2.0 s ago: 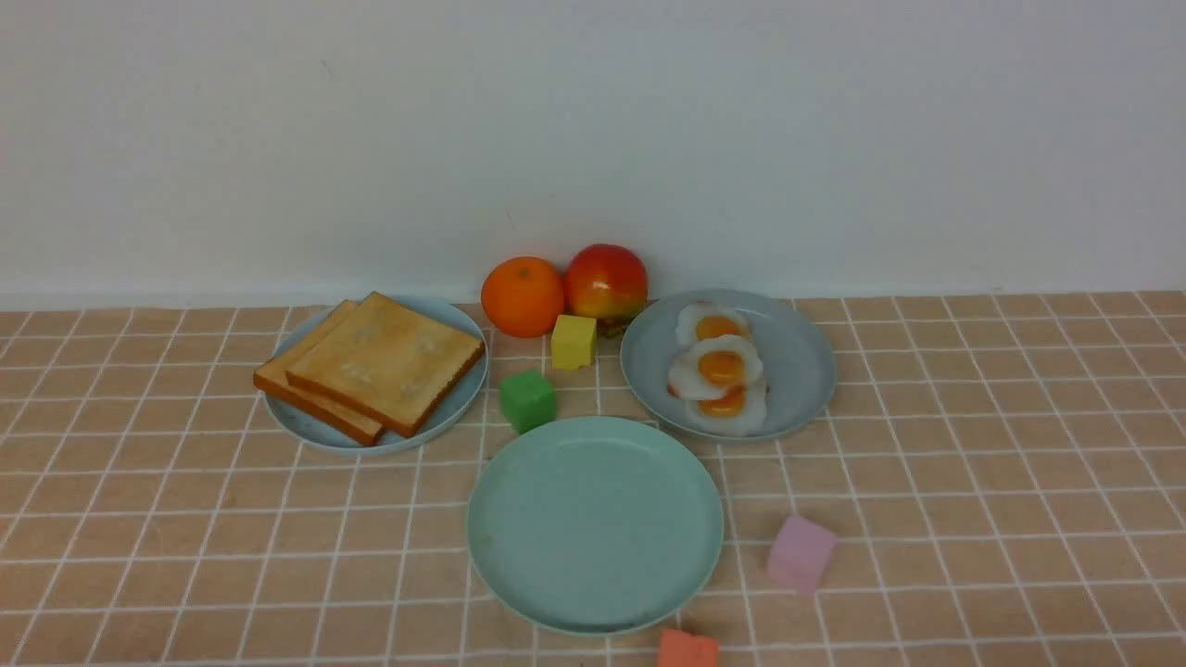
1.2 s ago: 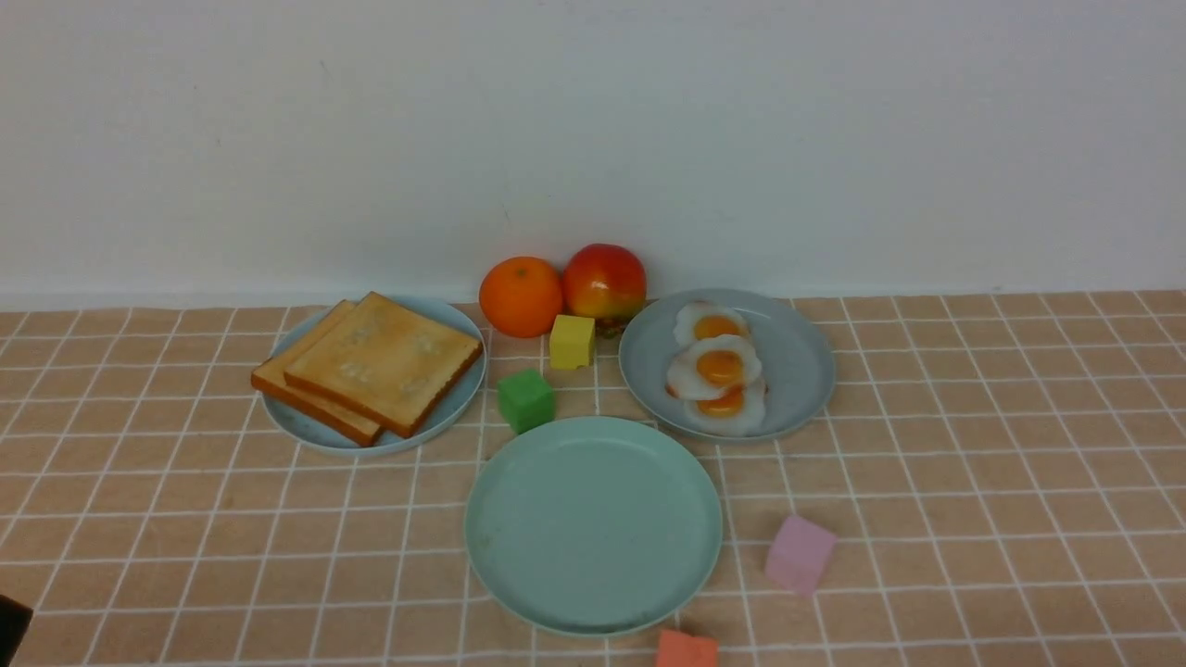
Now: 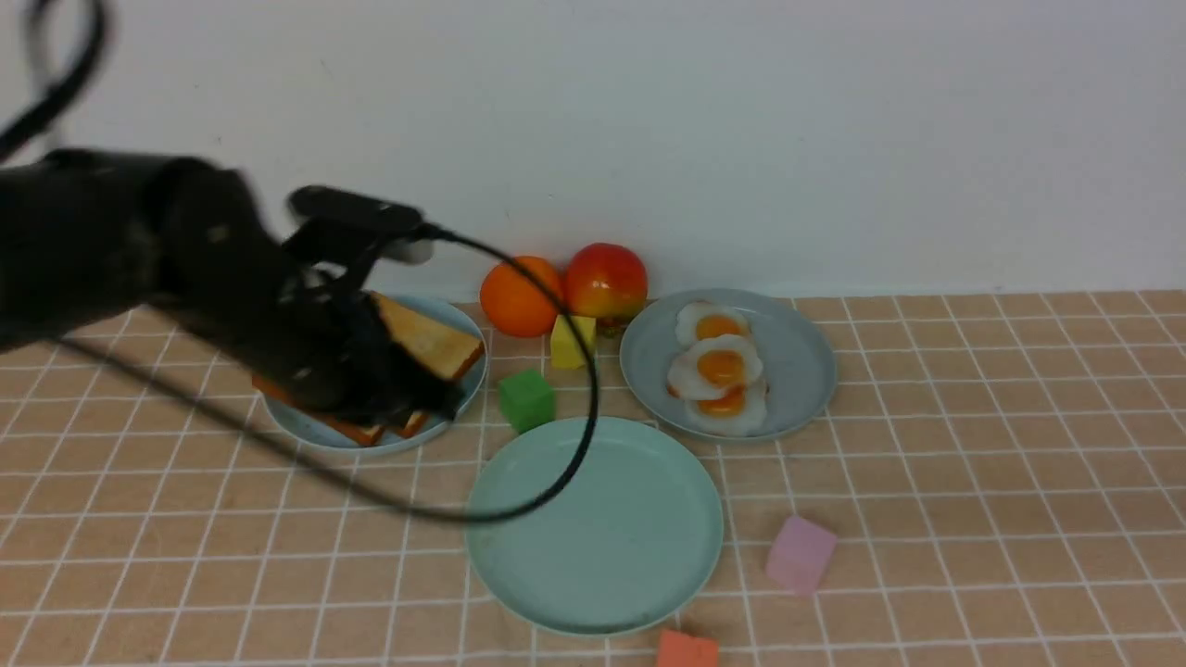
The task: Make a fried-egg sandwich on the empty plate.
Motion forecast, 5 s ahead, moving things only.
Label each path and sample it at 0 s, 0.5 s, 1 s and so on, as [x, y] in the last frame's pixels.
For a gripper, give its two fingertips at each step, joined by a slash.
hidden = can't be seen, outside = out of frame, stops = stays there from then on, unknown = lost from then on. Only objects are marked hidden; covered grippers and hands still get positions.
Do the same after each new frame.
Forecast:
toast slice: [385, 361] [385, 361] [384, 360] [418, 297] [495, 369] [581, 479] [612, 524] stops
robot's left gripper: [398, 410]/[398, 410] [384, 354]/[435, 383] [389, 384]/[431, 413] [398, 296]/[415, 305] [595, 531]/[605, 553] [603, 540]/[612, 570] [572, 435]/[613, 476] [339, 474]/[339, 474] [305, 476]/[305, 476] stops
robot's right gripper: outside outside outside outside outside outside [1150, 605]/outside [846, 398]/[874, 399] [733, 363]/[771, 371] [720, 332]/[755, 344] [708, 339]/[736, 350]

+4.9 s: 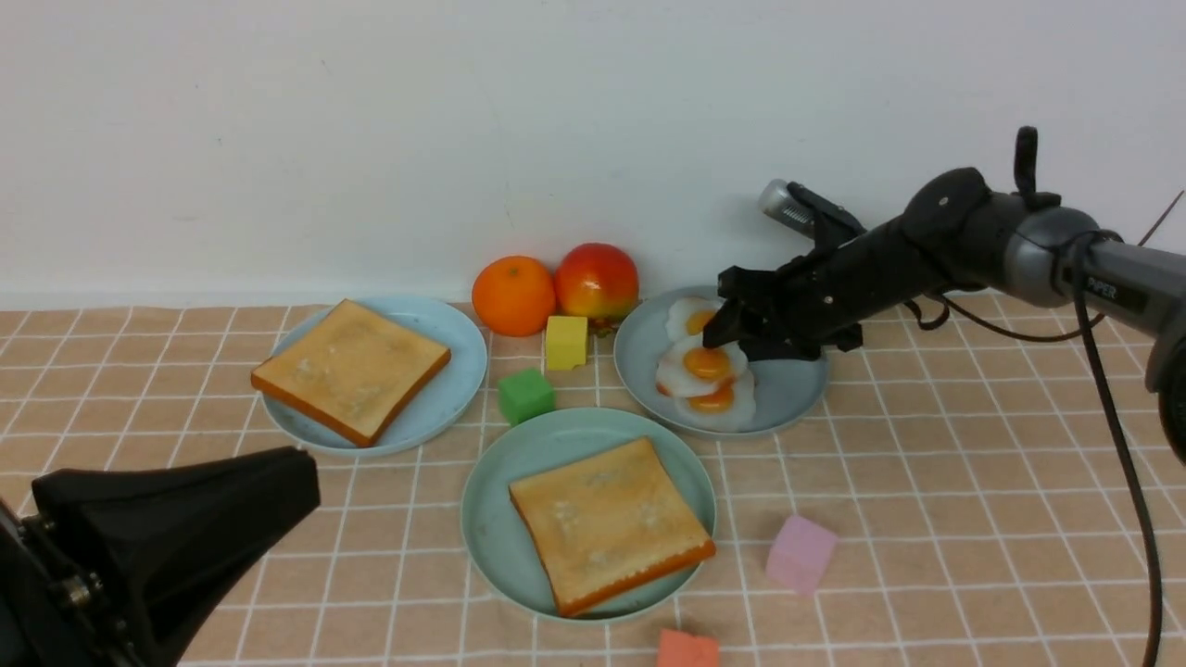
toast slice: [350, 371] [350, 371] [350, 371] [350, 371] [350, 371] [350, 371] [350, 371] [350, 371] [331, 344] [556, 426] [610, 491]
fried egg: [702, 365] [722, 319] [664, 401] [619, 485] [618, 505] [619, 508] [619, 508] [619, 508] [619, 508] [619, 508] hidden
robot's left gripper: [306, 478]/[306, 478] [305, 484]/[305, 484] [247, 580]/[248, 581] [238, 578]/[241, 580] [250, 588]/[255, 591] [403, 493]/[403, 493] [384, 355]/[396, 360] [368, 386]/[413, 416] [371, 375]/[378, 379] [582, 479]/[585, 487] [605, 531]/[608, 540]
robot's right gripper: [706, 338]/[739, 352] [731, 303]/[738, 306] [675, 325]/[683, 328] [621, 436]/[632, 441] [724, 424]/[774, 442] [1017, 342]/[1017, 342] outside outside outside outside outside

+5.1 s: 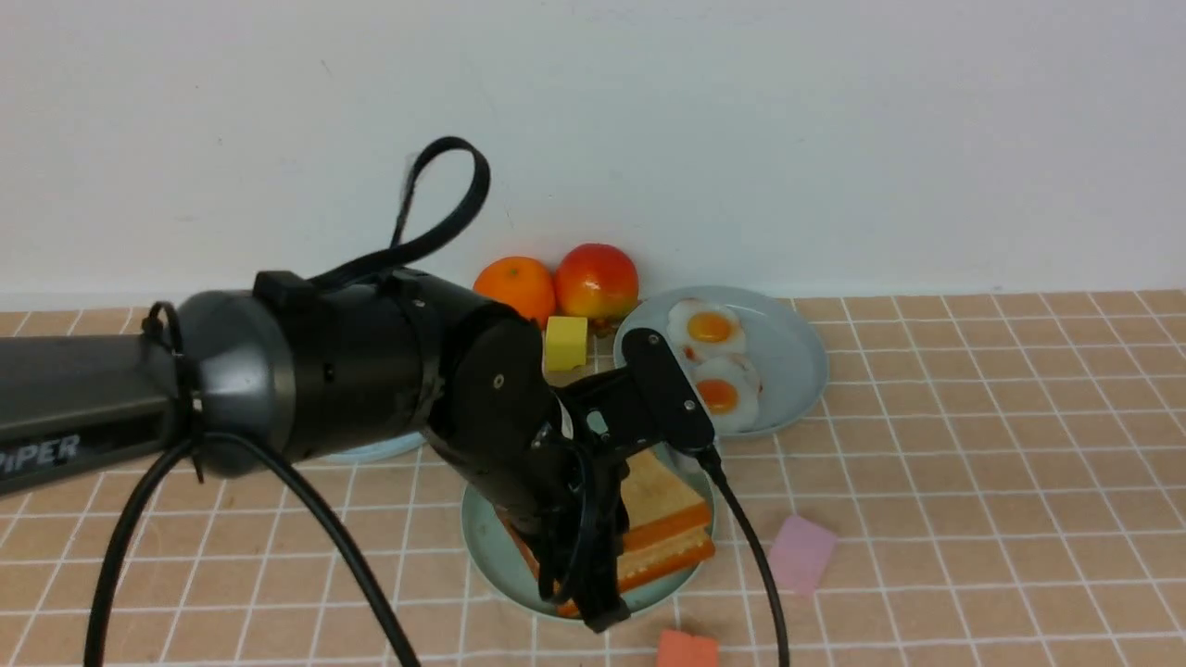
toast slice: [610, 502] [611, 518] [613, 533] stops
robot's left gripper: [604, 540]/[607, 549] [613, 561]/[616, 569] [618, 563]/[633, 601] [620, 464]/[633, 487] [267, 493]/[267, 493] [129, 664]/[129, 664] outside outside stops

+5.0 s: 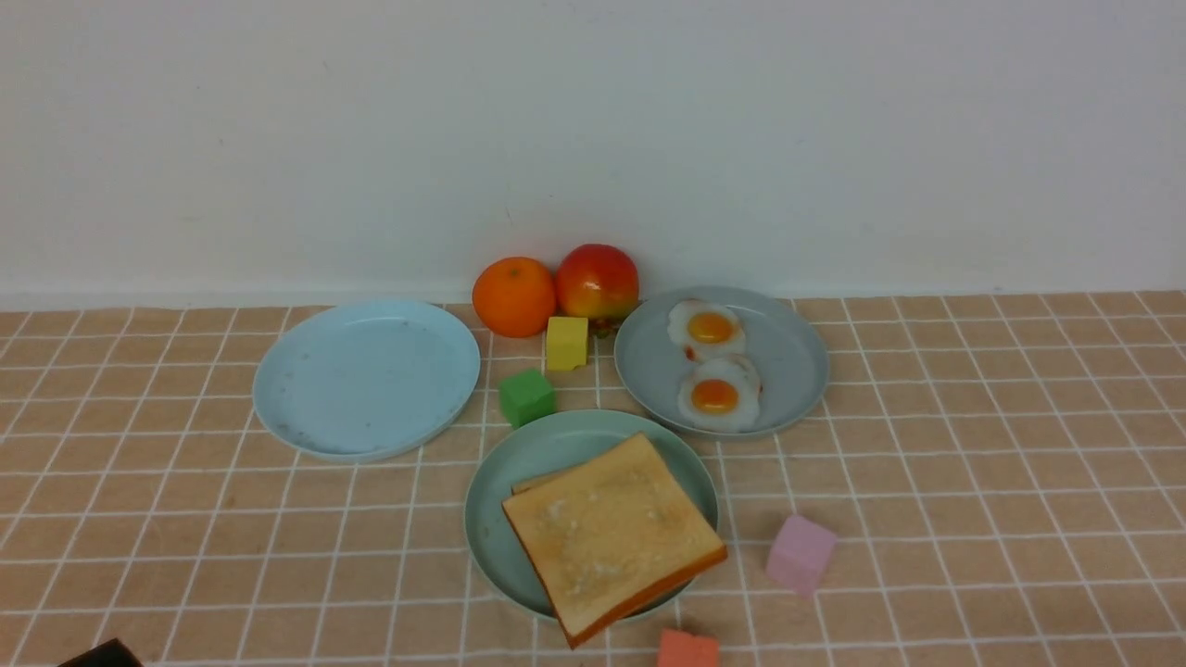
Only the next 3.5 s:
robot's left gripper: outside outside outside [59, 595]/[59, 595] outside stops

